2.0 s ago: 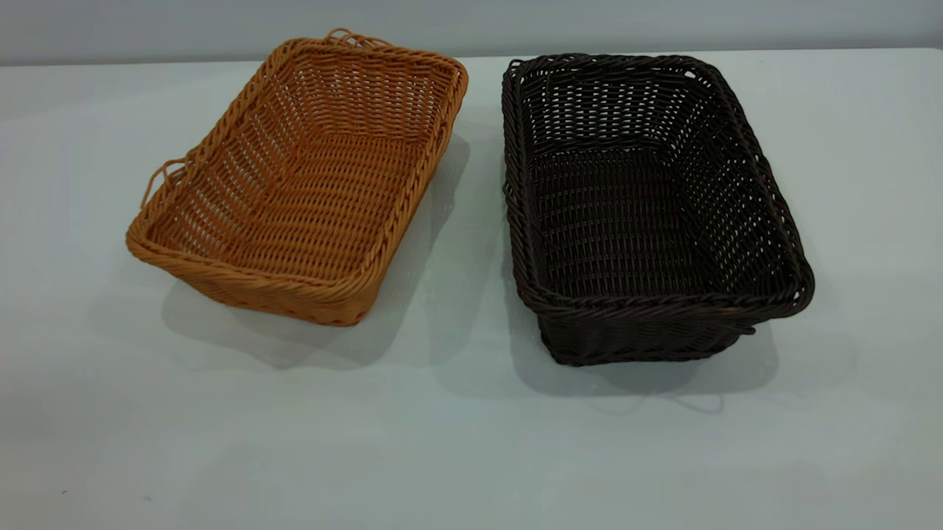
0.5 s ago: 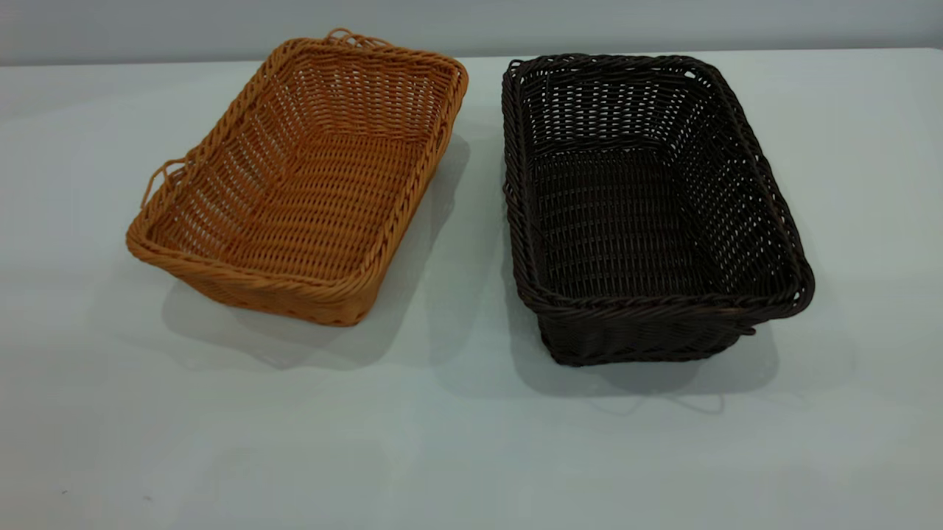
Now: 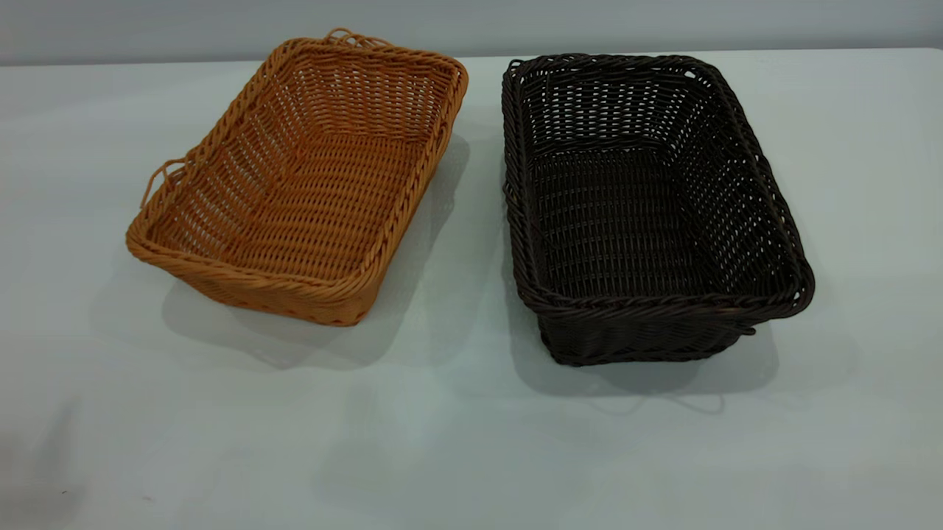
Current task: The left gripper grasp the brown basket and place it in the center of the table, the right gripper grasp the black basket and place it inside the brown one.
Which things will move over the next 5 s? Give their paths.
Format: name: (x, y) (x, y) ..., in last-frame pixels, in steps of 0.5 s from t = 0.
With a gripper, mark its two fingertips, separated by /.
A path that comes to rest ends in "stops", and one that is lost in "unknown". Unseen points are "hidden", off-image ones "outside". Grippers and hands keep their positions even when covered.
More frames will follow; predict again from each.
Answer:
brown wicker basket: (302, 183) (302, 183) (302, 183) (302, 174) (301, 133) (300, 92) (293, 57) (298, 72) (341, 167) (441, 285) (457, 289)
black wicker basket: (648, 208) (648, 208) (648, 208) (648, 208) (648, 208) (648, 208) (637, 210) (678, 171) (827, 60) (819, 74) (812, 77)
robot's left gripper: outside outside (186, 101)/(245, 107) (236, 170)/(273, 175) (248, 89)/(257, 90) (238, 19)/(246, 20) (237, 18)/(245, 20) outside (338, 76)/(341, 83) (471, 201)/(471, 208) (483, 191)/(482, 224)
robot's right gripper: outside outside outside outside (705, 220)/(778, 277) (665, 283)/(719, 342) (694, 303)/(722, 335) (847, 229)/(855, 236) outside outside outside

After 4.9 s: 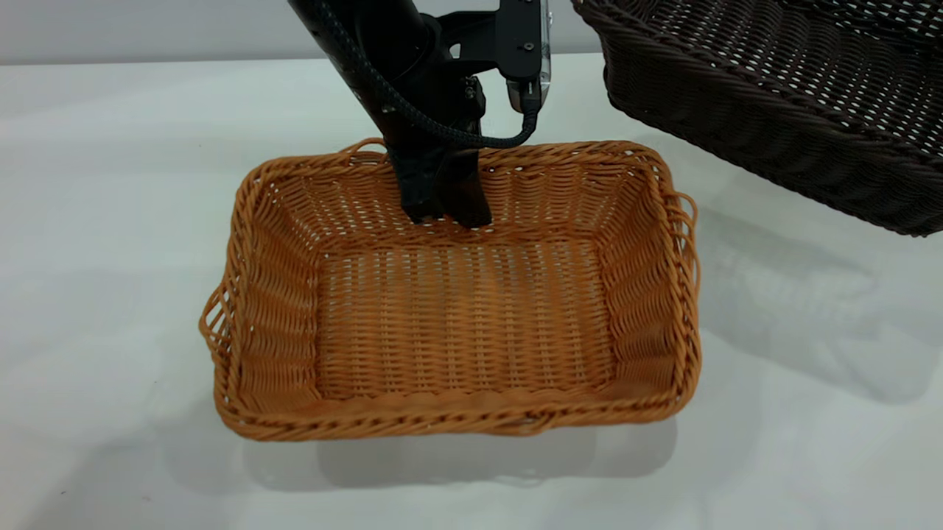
brown wicker basket: (457, 292) (460, 275) stops
black wicker basket: (813, 77) (799, 79) (587, 114) (407, 190) (418, 192) (466, 199) (469, 226) (469, 234) stops
robot's left gripper: (482, 196)/(481, 222) (407, 28)/(437, 59) outside outside outside outside outside outside outside outside outside
robot's right gripper: outside outside (767, 79)/(775, 87) (621, 171)/(630, 176) (619, 148)/(628, 152) (656, 160)/(665, 163) (644, 190)/(659, 196) (634, 125)/(687, 146) outside outside outside

